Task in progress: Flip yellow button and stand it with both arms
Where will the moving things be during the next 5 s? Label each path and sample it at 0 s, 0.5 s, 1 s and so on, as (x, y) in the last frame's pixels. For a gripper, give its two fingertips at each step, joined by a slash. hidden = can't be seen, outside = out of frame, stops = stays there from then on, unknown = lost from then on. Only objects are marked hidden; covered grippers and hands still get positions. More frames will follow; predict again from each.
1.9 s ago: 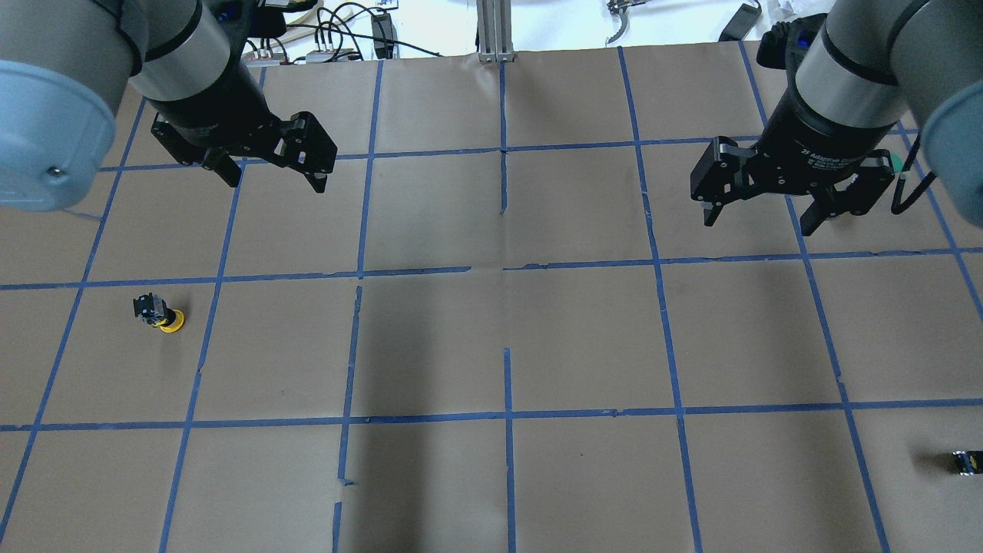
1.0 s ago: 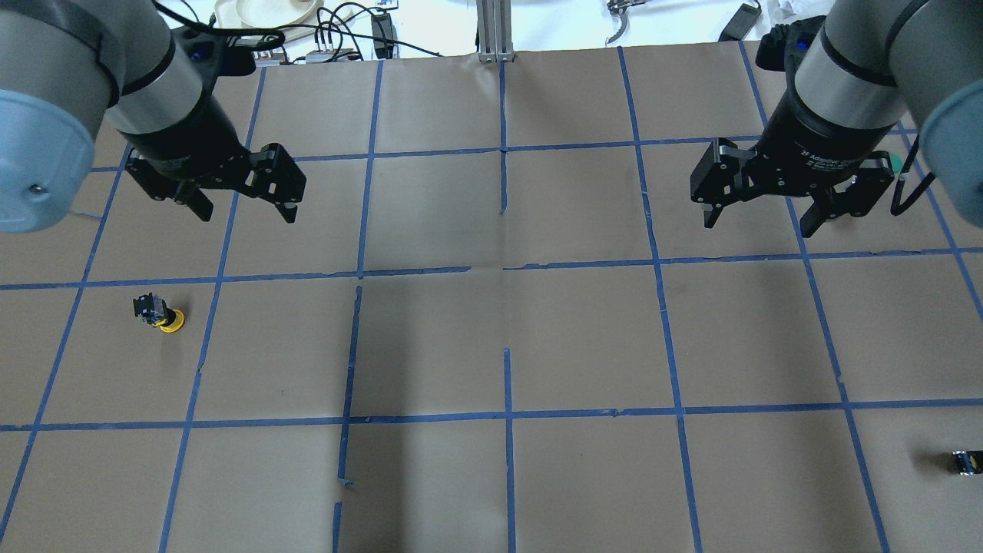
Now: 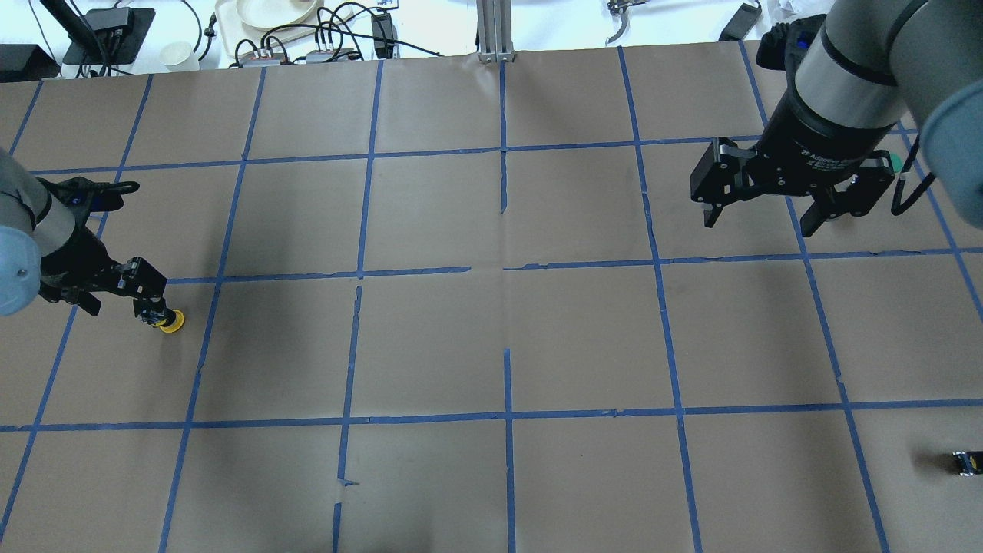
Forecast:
yellow push button with black body: (160, 315) (160, 315) (160, 315) (160, 315) (162, 314) (190, 308) (257, 294) (341, 233) (388, 191) (437, 165) (509, 152)
robot's left gripper: (101, 307)/(162, 304) (111, 318)/(166, 314) (124, 314)/(173, 310) (130, 311)/(171, 306) (139, 309)/(158, 307) (170, 301)/(187, 298) (243, 292)/(255, 284) (320, 243)/(326, 233) (383, 190)/(384, 178) (430, 174)/(427, 160) (493, 162)/(488, 149)
robot's right gripper: (713, 220)/(803, 228) (713, 219)/(803, 228) (714, 219)/(803, 228) (714, 219)/(803, 227) (714, 219)/(803, 228) (713, 218)/(802, 227) (711, 217)/(798, 227) (699, 194)/(777, 221) (645, 152)/(705, 206) (616, 106)/(656, 181) (602, 109)/(636, 187)

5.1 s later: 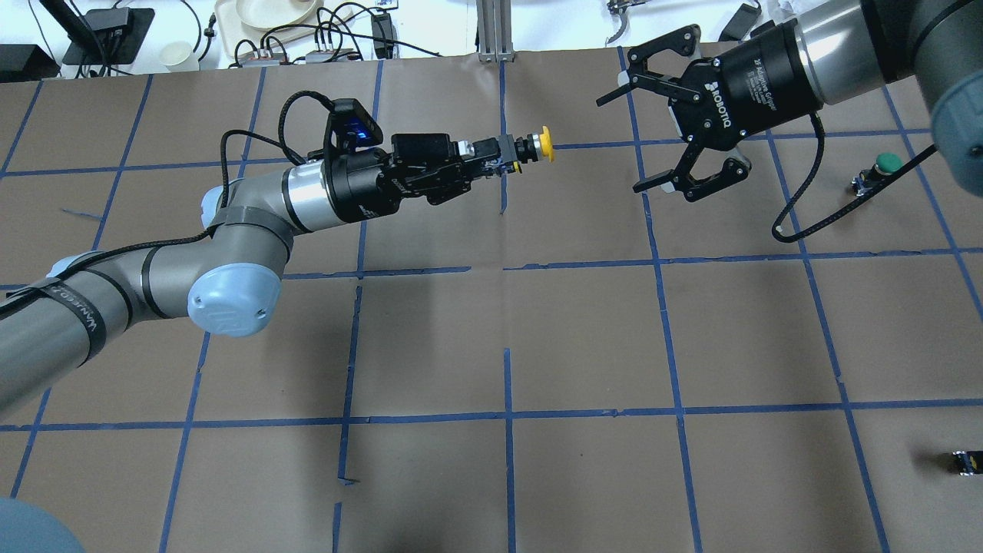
yellow push button with black body: (518, 151) (552, 156) (570, 154) (576, 151) (576, 151) (574, 149) (587, 146) (662, 167) (761, 202) (862, 242) (917, 264)
robot's left gripper: (500, 160)/(495, 148) (538, 166)/(534, 154) (555, 164)/(550, 151) (561, 160)/(556, 148) (561, 160)/(557, 147) (561, 160)/(557, 147) (554, 173)/(541, 140) (545, 188)/(551, 155) (490, 180)/(526, 157) (407, 172)/(459, 162) (330, 180)/(393, 178)
robot's right gripper: (601, 107)/(635, 185) (590, 89)/(620, 171) (586, 101)/(613, 181) (586, 106)/(609, 180) (586, 114)/(605, 173) (586, 126)/(598, 163) (597, 124)/(609, 161) (670, 129)/(688, 160) (763, 196)/(792, 209) (874, 231)/(904, 230) (933, 256)/(960, 249)

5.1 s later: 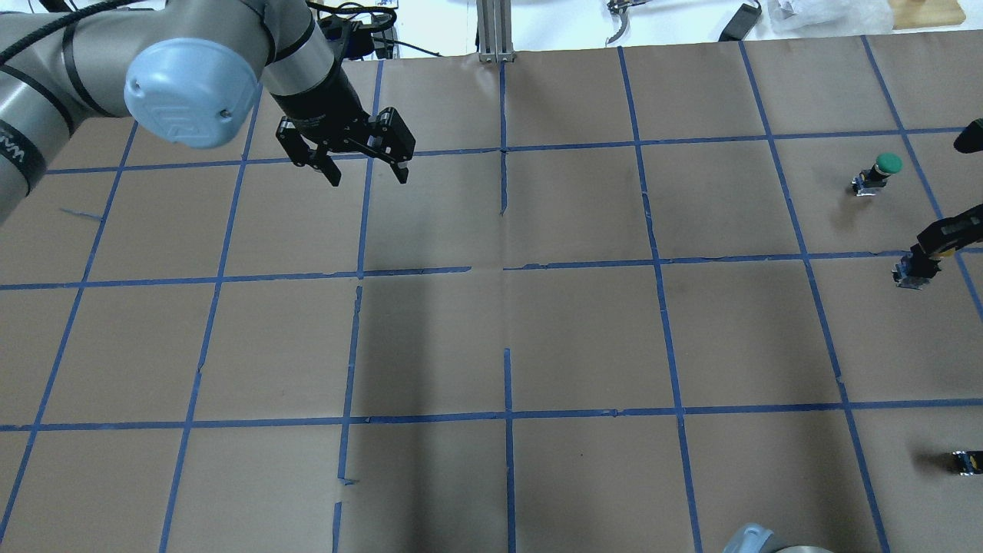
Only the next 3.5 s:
yellow push button with black body: (922, 266) (923, 283) (920, 288) (916, 292) stops
robot's left gripper: (323, 179)/(387, 178) (283, 176)/(356, 177) (260, 181)/(337, 184) (249, 180)/(328, 183) (245, 179)/(325, 182) (244, 186)/(323, 189) (236, 205)/(314, 206) (234, 203)/(313, 204)
robot's right gripper: (935, 259)/(961, 252) (931, 272)/(956, 263) (927, 274)/(952, 266) (926, 277)/(950, 268) (926, 280)/(954, 271) (924, 286)/(979, 269) (932, 272)/outside (873, 238)/(955, 242)

